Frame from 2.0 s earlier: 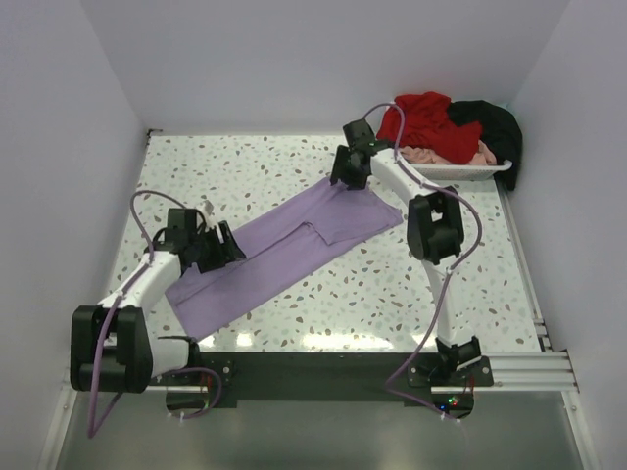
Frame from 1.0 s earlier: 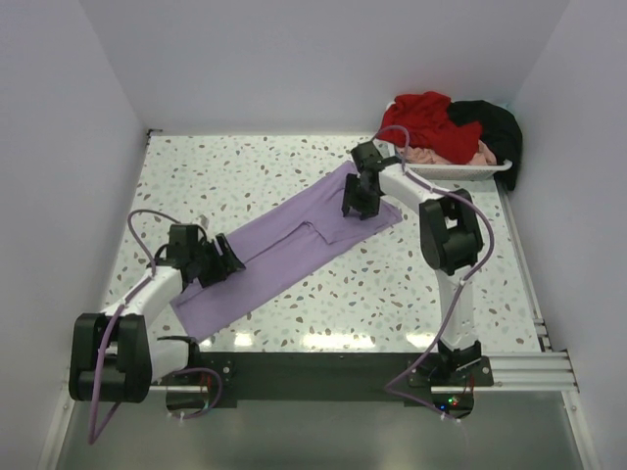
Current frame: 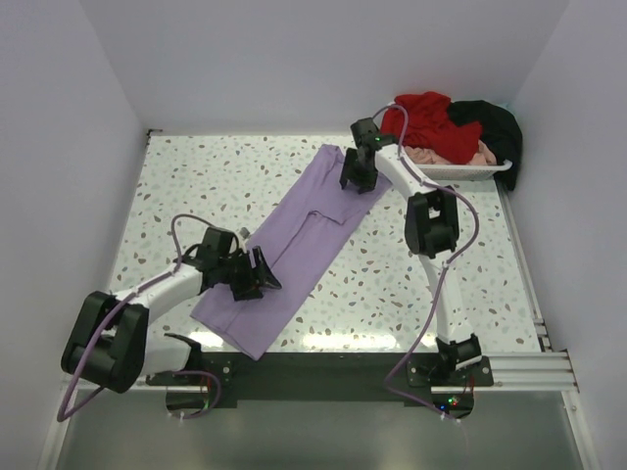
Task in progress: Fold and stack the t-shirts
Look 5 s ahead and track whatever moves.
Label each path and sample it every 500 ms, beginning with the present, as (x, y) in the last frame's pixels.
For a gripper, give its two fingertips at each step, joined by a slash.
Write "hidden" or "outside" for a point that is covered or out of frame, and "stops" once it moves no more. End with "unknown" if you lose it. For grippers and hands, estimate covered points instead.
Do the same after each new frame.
purple t-shirt: (293, 248) (293, 248) (294, 248) (302, 247) (314, 245) (327, 242) stops
robot's left gripper: (262, 294)/(280, 286) (251, 266)/(272, 260) (242, 296)/(263, 290) (261, 299)/(278, 292) (291, 301)/(309, 295) (325, 298)/(343, 293) (315, 279)/(336, 275) (269, 306)/(290, 304) (268, 325)/(289, 323) stops
robot's right gripper: (344, 187)/(359, 191) (340, 176)/(356, 180) (341, 207)/(356, 211) (340, 199)/(355, 203) (339, 185)/(354, 189) (341, 179)/(356, 184) (345, 179)/(361, 183) (339, 261)/(357, 262) (359, 321)/(375, 322) (360, 336)/(371, 337) (360, 344)/(368, 344)

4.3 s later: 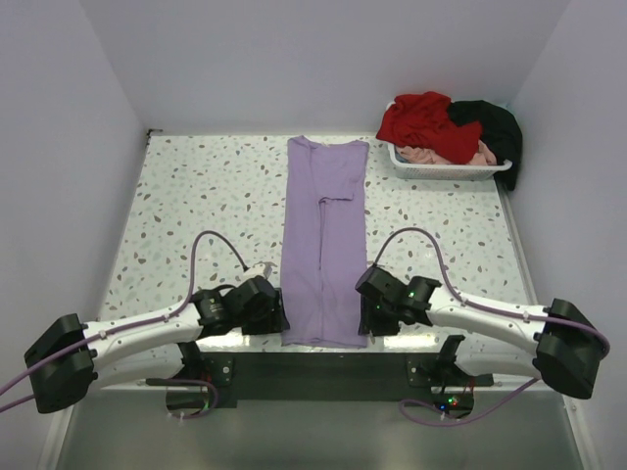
purple t-shirt: (325, 244) (325, 244) (325, 244) (327, 245) (327, 246) (327, 246) (327, 246) (327, 246) (327, 236) (326, 223) (327, 213)
robot's left gripper: (267, 328)/(288, 326) (268, 328)/(289, 326) (273, 330)/(294, 328) (278, 334)/(291, 333) (288, 342)/(297, 341) (290, 345)/(290, 345) (284, 346)/(284, 346) (282, 342)/(282, 342) (289, 319)/(289, 319) (290, 272)/(290, 272) (292, 231)/(292, 231)
robot's right gripper: (359, 332)/(372, 333) (361, 342)/(370, 343) (361, 346)/(362, 346) (370, 346)/(371, 346) (371, 346)/(371, 346) (374, 345)/(374, 345) (373, 341)/(373, 341) (370, 337)/(370, 337) (365, 318)/(365, 318) (362, 276)/(363, 276) (358, 232)/(359, 232)

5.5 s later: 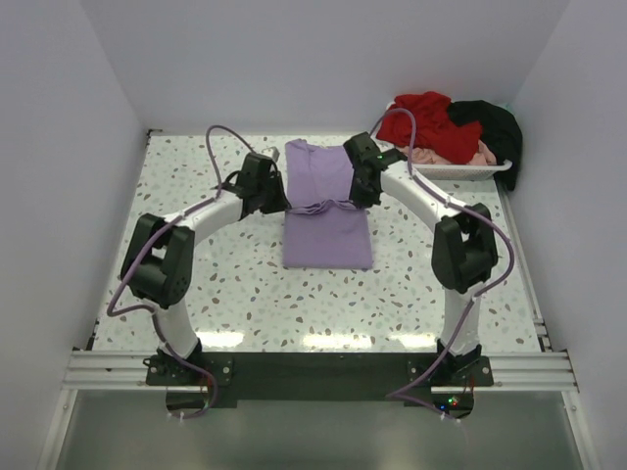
purple t-shirt: (327, 205) (327, 205) (327, 205) (327, 205) (327, 205) (327, 205) (327, 205) (327, 205) (323, 210) (320, 218) (320, 231)
robot's left gripper: (289, 206)/(289, 206) (275, 208)/(294, 204) (272, 217)/(290, 214) (269, 243)/(284, 241) (272, 255)/(287, 254) (276, 257)/(292, 257) (279, 261)/(293, 261) (287, 259)/(294, 259) (289, 261)/(289, 261) (281, 274)/(281, 274) (277, 281)/(277, 281)
robot's right gripper: (360, 206)/(360, 206) (351, 203)/(369, 206) (348, 212)/(373, 217) (358, 244)/(378, 250) (365, 263)/(377, 267) (369, 265)/(370, 265) (369, 265)/(369, 265) (369, 265)/(369, 265) (369, 265)/(369, 266) (372, 263)/(372, 264) (372, 278)/(373, 279)

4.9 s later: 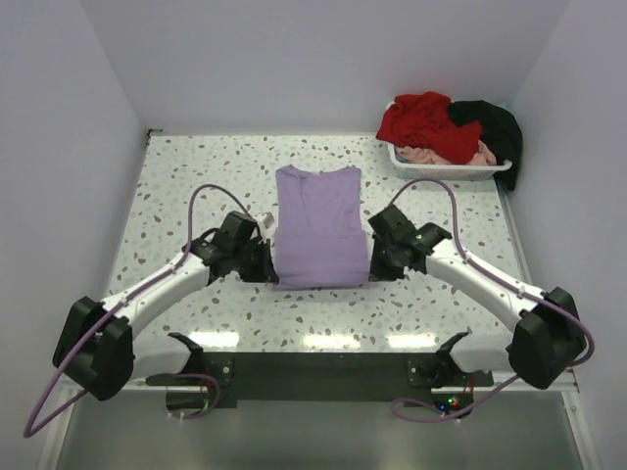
purple t-shirt: (320, 229) (321, 242) (324, 235) (325, 228) (325, 223) (324, 218) (324, 217) (324, 217) (324, 217) (324, 217) (307, 218)
robot's left gripper: (277, 280)/(277, 280) (274, 284)/(274, 284) (283, 256)/(283, 256) (284, 228)/(284, 228) (285, 210)/(285, 210) (282, 200)/(282, 200) (272, 198)/(283, 194) (261, 205)/(284, 196) (274, 225)/(293, 218) (286, 228)/(290, 227) (279, 226)/(279, 226)
robot's right gripper: (372, 278)/(373, 278) (380, 278)/(380, 278) (377, 245)/(377, 245) (372, 208)/(372, 208) (364, 185)/(364, 185) (358, 174)/(359, 174) (352, 175)/(358, 176) (340, 180)/(368, 185) (348, 190)/(377, 195) (349, 193)/(378, 199) (350, 194)/(379, 200)

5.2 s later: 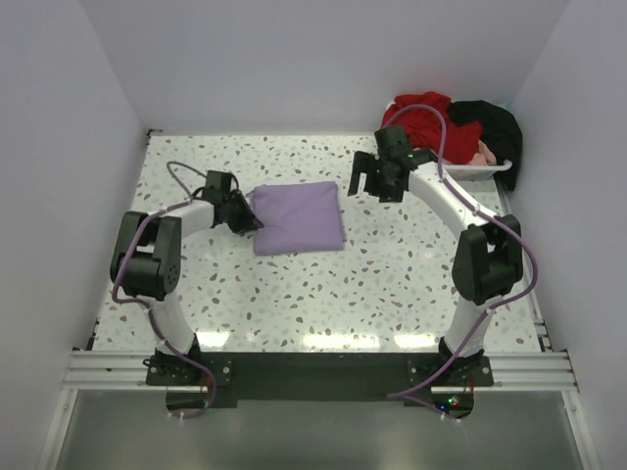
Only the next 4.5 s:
purple t-shirt: (298, 218) (242, 225) (203, 231) (182, 229) (169, 231) (159, 236) stops
robot's left gripper: (261, 225)/(261, 225) (208, 241)/(208, 241) (169, 248)/(169, 248) (145, 240)/(145, 240) (135, 240)/(135, 240) (115, 246)/(115, 245) (121, 222)/(156, 214) (208, 205)/(241, 203) (234, 205)/(268, 205) unknown
robot's right gripper: (350, 194)/(379, 200) (348, 193)/(376, 200) (346, 192)/(374, 199) (345, 193)/(373, 199) (345, 193)/(373, 200) (346, 194)/(374, 201) (348, 205)/(375, 212) (355, 211)/(383, 218) (380, 231)/(410, 239) unknown

